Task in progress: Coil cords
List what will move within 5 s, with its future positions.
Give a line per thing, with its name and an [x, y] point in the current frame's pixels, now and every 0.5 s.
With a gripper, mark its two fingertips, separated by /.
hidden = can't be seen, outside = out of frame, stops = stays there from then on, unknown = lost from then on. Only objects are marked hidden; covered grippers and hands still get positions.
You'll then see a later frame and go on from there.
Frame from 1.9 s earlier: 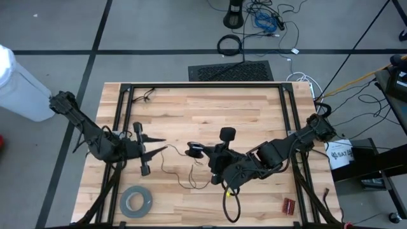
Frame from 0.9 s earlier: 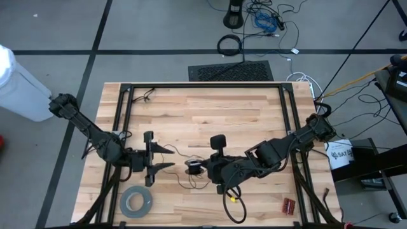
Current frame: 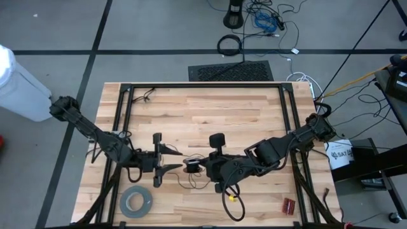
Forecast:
black wired headphones: [192, 168] [192, 168] [191, 168] [190, 166] [188, 164] [185, 162] [183, 161] [180, 160] [180, 159] [180, 158] [179, 155]
robot's left gripper: [183, 155]/[183, 165] [185, 154]/[186, 164] [186, 156]/[186, 160] [186, 157]/[186, 158] [185, 157]/[185, 158] [176, 157]/[176, 157] [174, 157]/[174, 157] [173, 153]/[173, 153] [174, 154]/[174, 154] [174, 151]/[174, 151] [173, 148]/[173, 148]
robot's right gripper: [199, 161]/[199, 161] [199, 161]/[199, 161] [198, 161]/[198, 161] [196, 159]/[196, 159] [201, 157]/[201, 153] [208, 179]/[209, 174] [188, 174]/[192, 165] [186, 167]/[189, 161] [189, 171]/[189, 171] [203, 173]/[203, 173] [201, 186]/[201, 186]

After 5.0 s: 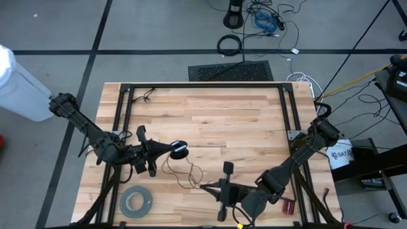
robot's right gripper: [201, 186]/[201, 186] [201, 183]/[201, 183] [200, 185]/[200, 179] [179, 171]/[180, 166] [174, 162]/[177, 156] [167, 160]/[171, 152] [176, 151]/[176, 151] [203, 150]/[203, 150] [203, 167]/[203, 167] [180, 168]/[180, 168] [178, 161]/[178, 161]

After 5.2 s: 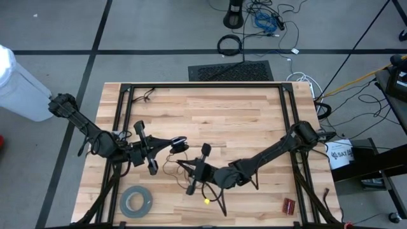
black wired headphones: [178, 149] [177, 148] [176, 152] [175, 149] [176, 157] [179, 163] [182, 166] [183, 167] [183, 167] [183, 167] [187, 161]
robot's left gripper: [173, 142]/[173, 142] [172, 141]/[172, 141] [171, 143]/[171, 143] [167, 143]/[167, 143] [170, 152]/[170, 152] [171, 161]/[171, 161] [179, 160]/[179, 160] [179, 160]/[179, 160] [179, 161]/[179, 161] [180, 160]/[180, 160] [180, 155]/[180, 159]
robot's right gripper: [177, 161]/[177, 161] [177, 165]/[177, 165] [176, 159]/[176, 159] [195, 155]/[195, 155] [201, 156]/[202, 152] [197, 158]/[198, 150] [191, 167]/[192, 158] [191, 164]/[191, 158] [190, 161]/[190, 157] [187, 160]/[187, 159] [193, 158]/[193, 158]

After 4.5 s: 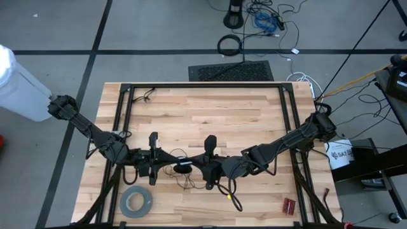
black wired headphones: [182, 167] [187, 161] [192, 154] [195, 149] [196, 149] [196, 148] [196, 149] [196, 153] [195, 159] [192, 166] [193, 172]
robot's left gripper: [180, 159]/[180, 159] [180, 155]/[180, 159] [183, 153]/[183, 159] [194, 152]/[195, 158] [197, 144]/[198, 154] [198, 149]/[199, 155] [196, 166]/[196, 166] [173, 148]/[173, 148] [163, 155]/[163, 160] [169, 153]/[169, 160] [180, 159]/[181, 166]
robot's right gripper: [188, 160]/[187, 159] [194, 158]/[194, 158] [202, 145]/[202, 145] [205, 140]/[205, 140] [205, 139]/[205, 139] [205, 139]/[205, 139] [206, 140]/[206, 140] [207, 146]/[207, 146] [203, 154]/[203, 154] [198, 162]/[198, 162] [199, 166]/[199, 166]

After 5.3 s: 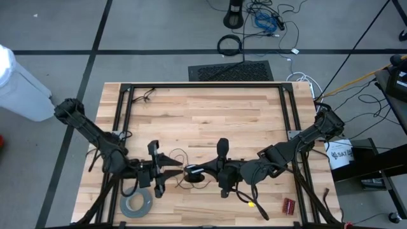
black wired headphones: [193, 174] [193, 173] [193, 172] [193, 171] [193, 171] [192, 166] [187, 167] [182, 163] [177, 160] [172, 160] [172, 159]
robot's left gripper: [184, 165]/[185, 171] [186, 165]/[187, 171] [187, 164]/[188, 170] [188, 163]/[188, 168] [188, 164]/[188, 164] [187, 160]/[187, 160] [180, 162]/[180, 162] [175, 158]/[175, 158] [170, 154]/[170, 154] [164, 154]/[164, 154] [164, 154]/[164, 154]
robot's right gripper: [198, 167]/[198, 167] [198, 166]/[198, 166] [197, 164]/[197, 164] [197, 164]/[197, 164] [198, 164]/[198, 164] [202, 161]/[202, 157] [206, 167]/[207, 163] [195, 171]/[196, 167] [178, 169]/[178, 165] [191, 176]/[192, 172] [174, 184]/[177, 175]

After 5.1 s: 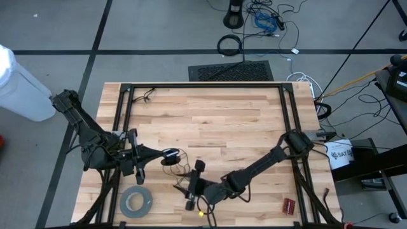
robot's left gripper: [164, 154]/[164, 154] [164, 154]/[164, 154] [164, 154]/[164, 154] [164, 154]/[164, 154] [165, 155]/[165, 155] [166, 150]/[166, 150] [169, 146]/[169, 146] [166, 145]/[166, 145] [166, 144]/[166, 144] [168, 150]/[168, 150] [168, 150]/[168, 150]
robot's right gripper: [174, 185]/[177, 175] [179, 182]/[182, 174] [176, 175]/[177, 170] [188, 180]/[188, 179] [196, 196]/[196, 196] [180, 196]/[180, 196] [172, 191]/[172, 191] [176, 177]/[176, 175] [193, 169]/[196, 163] [182, 169]/[186, 160] [183, 163]/[183, 162]

